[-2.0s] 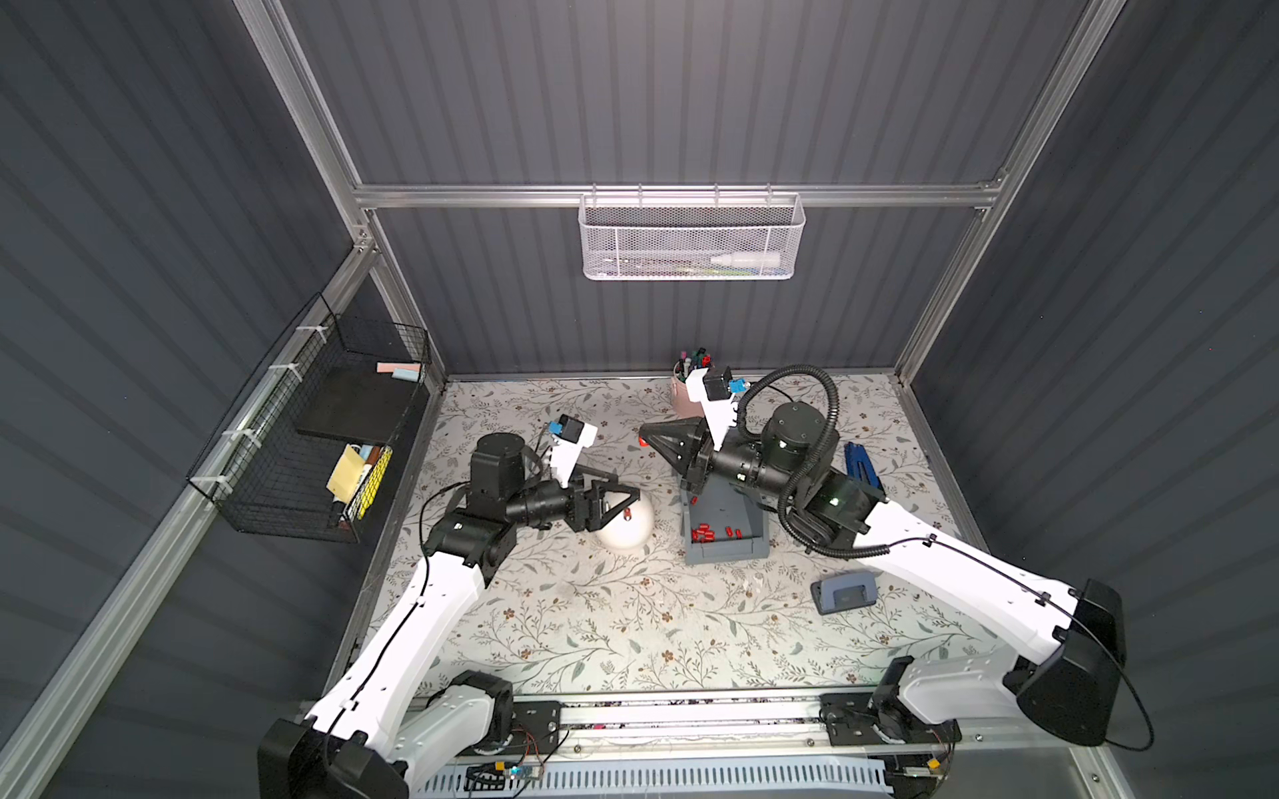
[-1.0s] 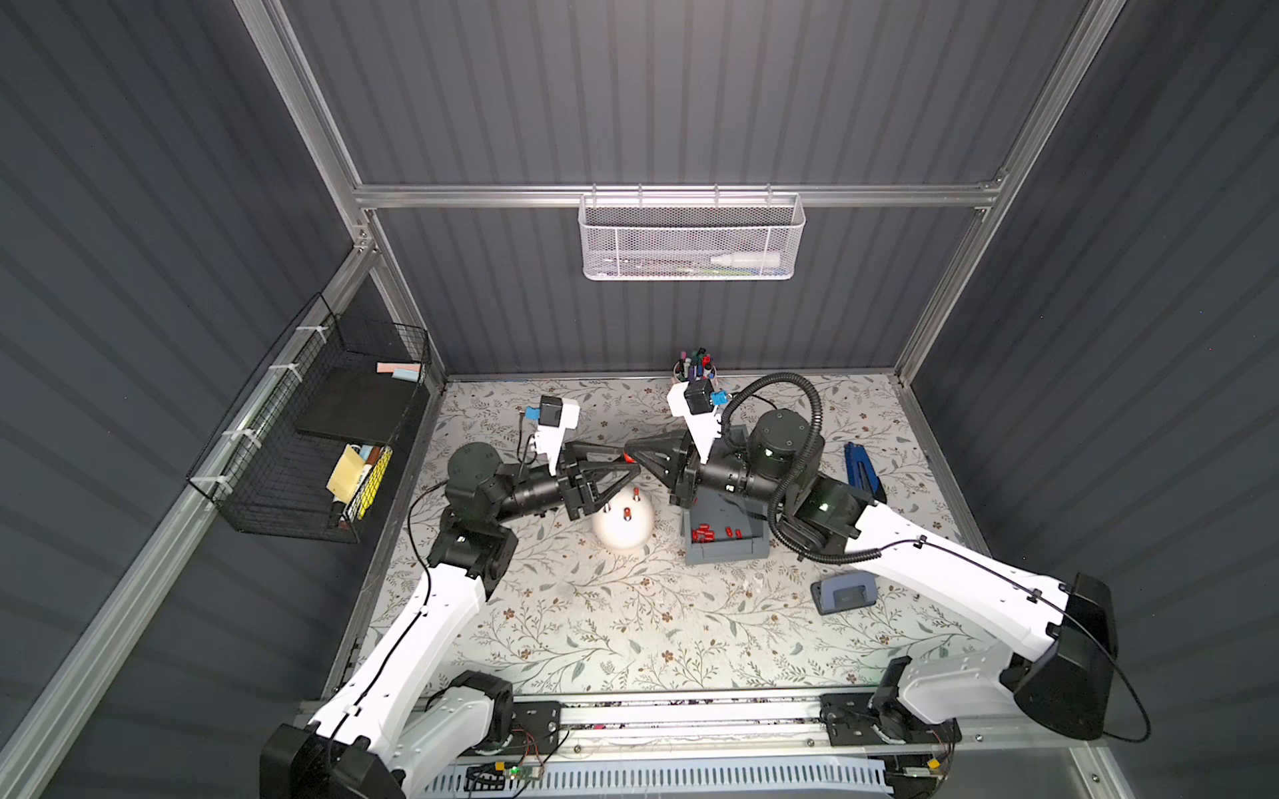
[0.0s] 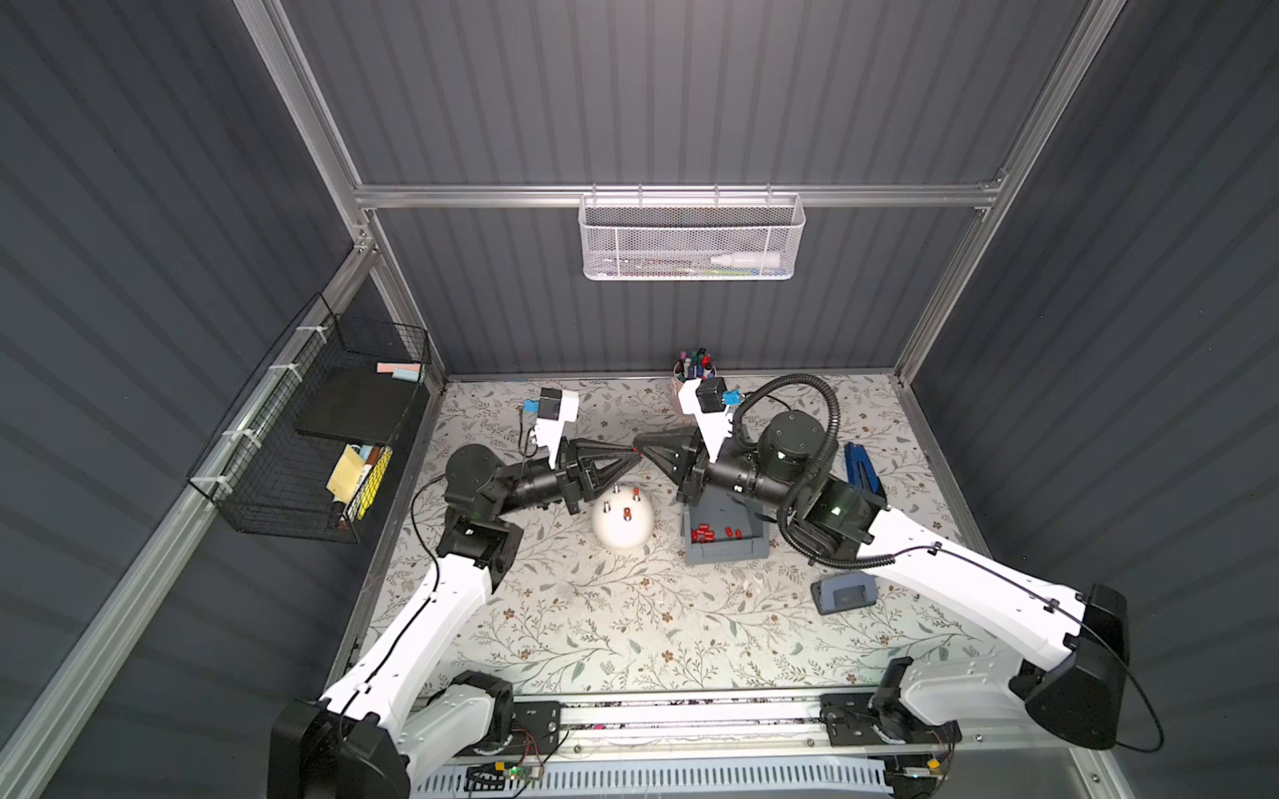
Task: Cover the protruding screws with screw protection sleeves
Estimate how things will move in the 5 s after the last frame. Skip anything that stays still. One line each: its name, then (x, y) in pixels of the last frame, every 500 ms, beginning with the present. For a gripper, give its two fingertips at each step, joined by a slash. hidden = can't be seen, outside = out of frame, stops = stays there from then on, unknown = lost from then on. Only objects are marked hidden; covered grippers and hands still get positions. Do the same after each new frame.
red screw protection sleeve: (637, 451) (637, 451) hidden hidden hidden (630, 531) stops
robot's left gripper: (636, 452)/(638, 456) (636, 452)/(638, 456) (637, 453)/(637, 453) (632, 516)/(632, 517) (630, 539)/(630, 539) stops
robot's right gripper: (635, 441)/(635, 441) (635, 441)/(635, 440) (631, 439)/(633, 436) (644, 442)/(652, 428) (637, 489)/(640, 477) (634, 521)/(636, 509) stops

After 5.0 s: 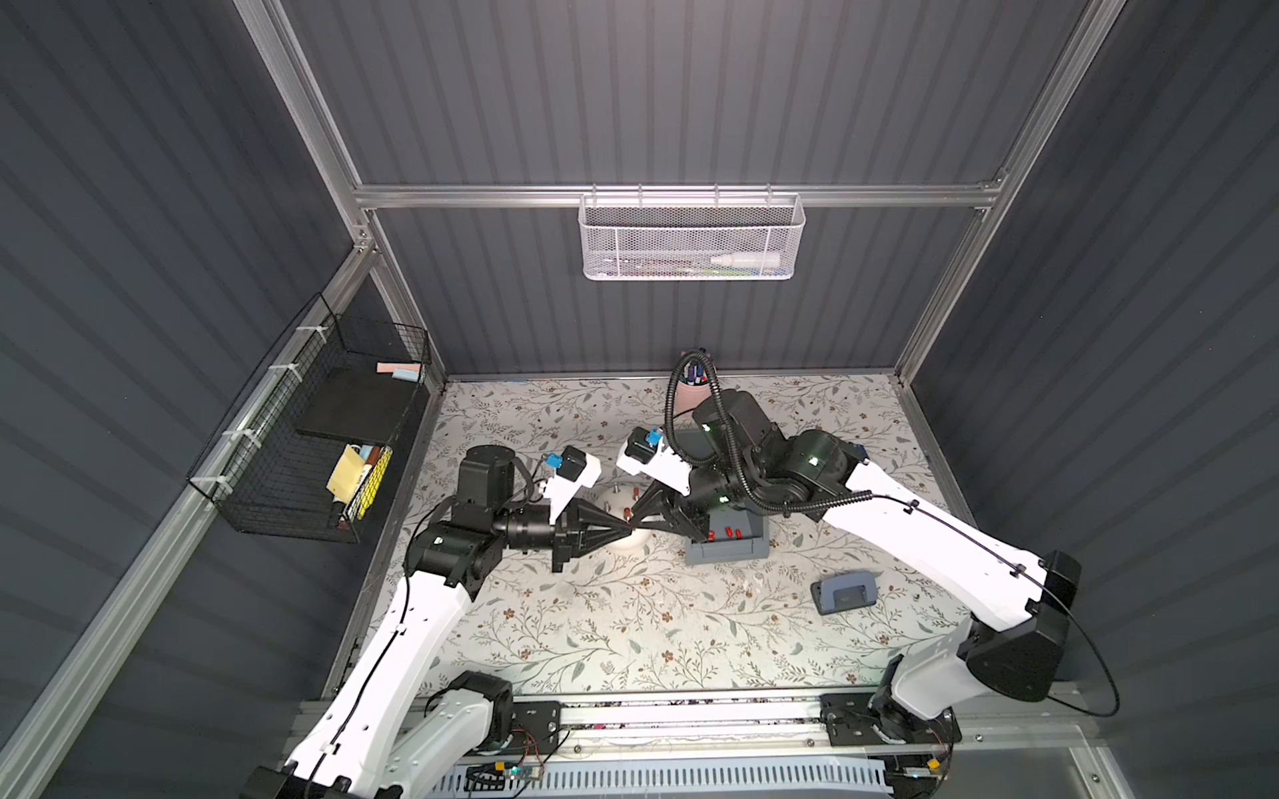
red screw protection sleeve: (632, 527) (632, 526) hidden hidden hidden hidden (618, 485) stops
robot's left gripper: (632, 529)/(632, 529) (632, 528)/(632, 529) (609, 508)/(628, 552) (540, 493)/(586, 521) (498, 493)/(552, 512) stops
robot's right gripper: (632, 523)/(634, 513) (633, 518)/(633, 518) (640, 507)/(640, 507) (632, 483)/(632, 483) (625, 469)/(625, 469) (618, 474)/(618, 474) stops

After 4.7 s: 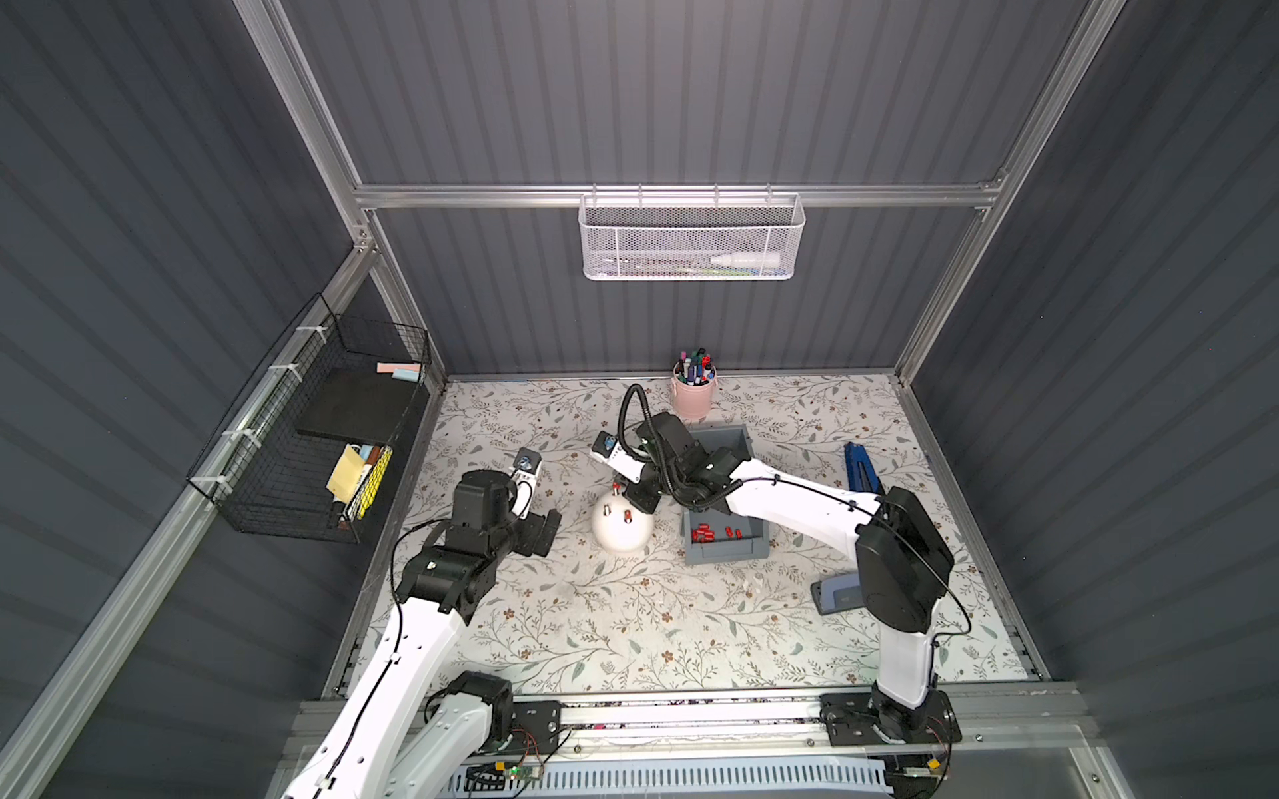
robot's right gripper: (616, 481)/(616, 481) (617, 481)/(617, 481) (619, 481)/(619, 481) (620, 480)/(620, 480) (619, 480)/(619, 480) (615, 481)/(615, 481) (615, 482)/(615, 482) (615, 482)/(615, 482) (613, 485)/(614, 484) (608, 495)/(616, 479) (665, 441)/(681, 428)

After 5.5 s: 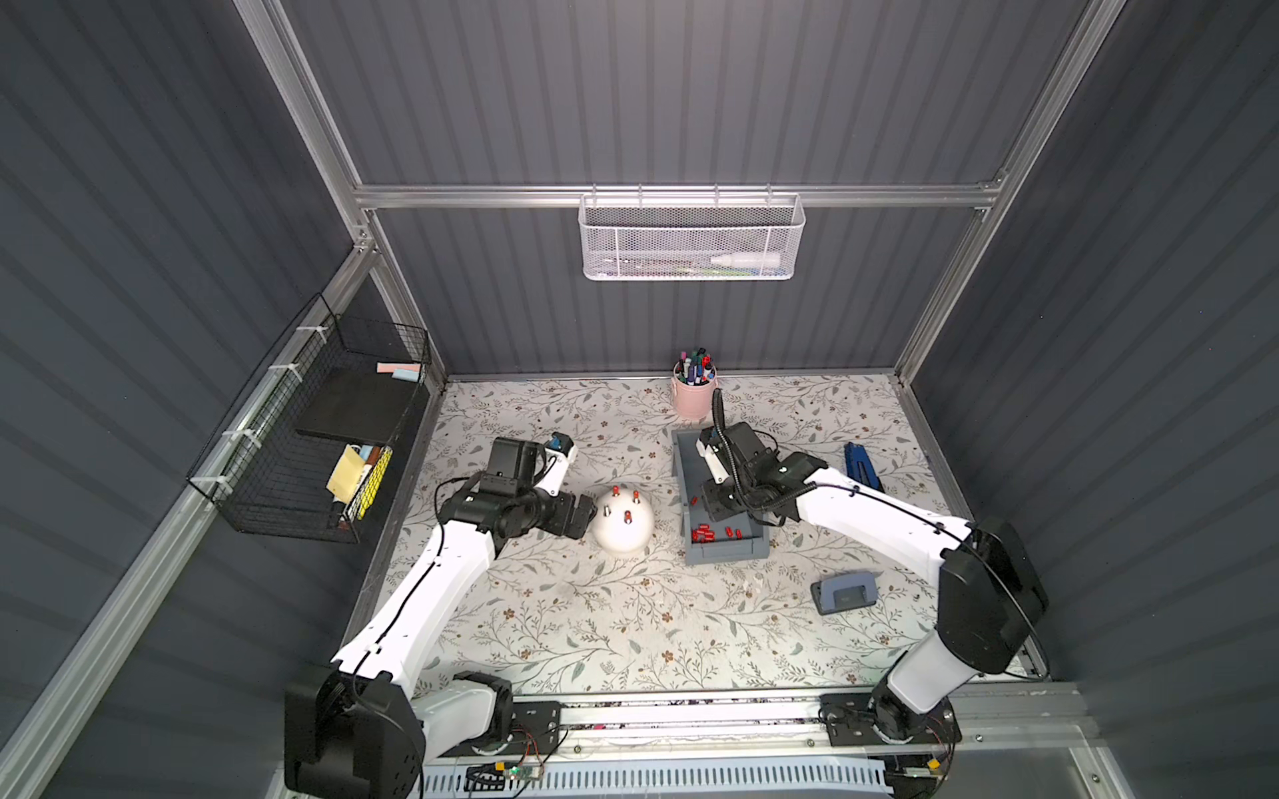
red screw protection sleeve: (703, 527) (703, 527) (703, 527) (703, 527) (703, 527) (703, 527) (703, 527) (705, 508) (689, 508) (667, 516) (661, 518)
robot's left gripper: (549, 494)/(593, 508) (549, 500)/(593, 513) (549, 499)/(593, 513) (549, 500)/(593, 514) (549, 501)/(593, 514) (549, 501)/(593, 515) (549, 501)/(593, 515) (593, 492)/(624, 511) (648, 497)/(649, 503) (657, 512)/(656, 514) (656, 514)/(656, 517)
robot's right gripper: (705, 499)/(715, 496) (698, 494)/(709, 492) (691, 496)/(703, 494) (693, 500)/(705, 498) (687, 498)/(698, 497) (694, 502)/(701, 501) (702, 506)/(703, 506) (707, 507)/(707, 507) (691, 518)/(691, 518) (668, 522)/(668, 521) (664, 521)/(664, 521)

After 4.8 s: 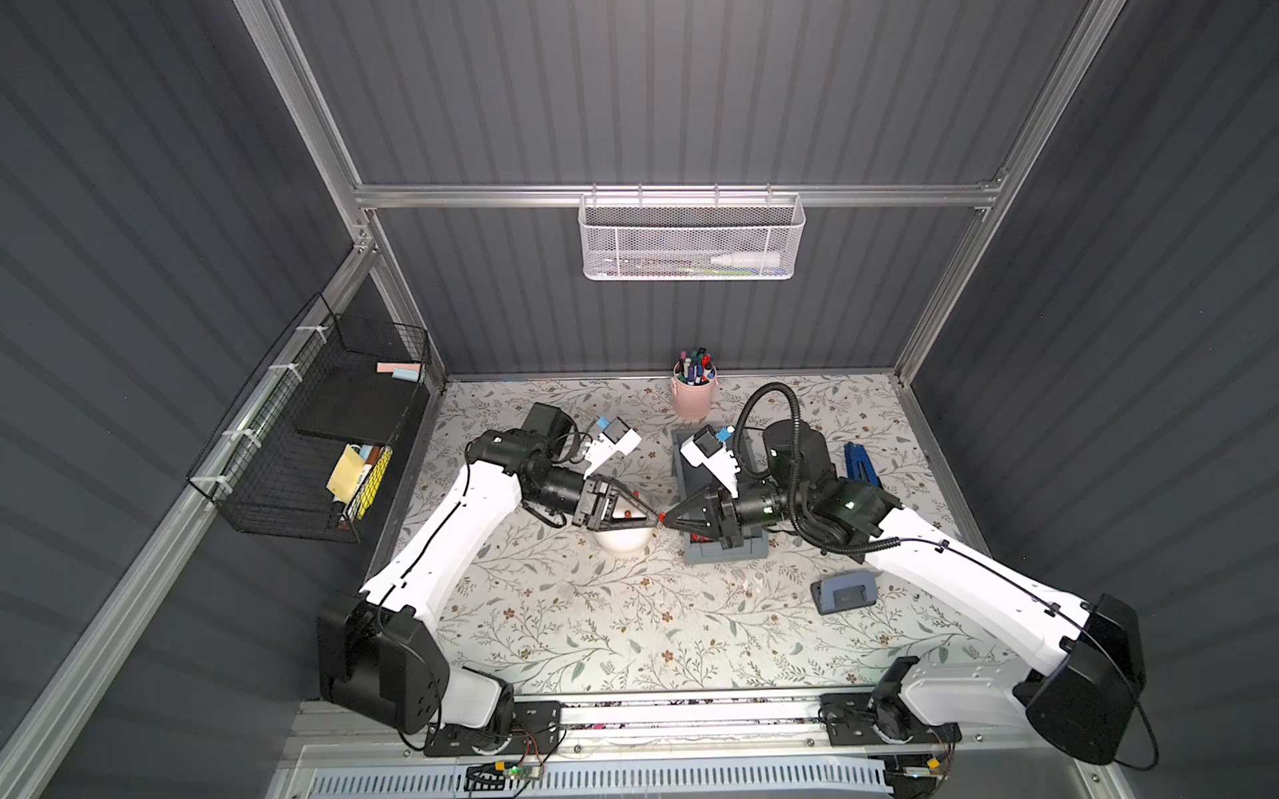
red screw protection sleeve: (661, 517) (659, 520) (655, 523) (655, 525) (651, 520) (642, 485) hidden (605, 460) (582, 425) stops
robot's left gripper: (656, 514)/(656, 516) (655, 514)/(655, 517) (656, 515)/(656, 516) (654, 518)/(654, 518) (646, 516)/(646, 516) (631, 475)/(632, 475) (612, 469)/(612, 469) (603, 463)/(603, 463) (572, 421)/(572, 422) stops
robot's right gripper: (665, 521)/(665, 521) (663, 523)/(663, 523) (659, 526)/(659, 526) (657, 528)/(658, 524) (653, 492)/(660, 471) (629, 446)/(637, 424) (593, 437)/(600, 420) (605, 423)/(613, 412) (590, 428)/(594, 420) (584, 415)/(586, 409) (585, 413)/(587, 407)

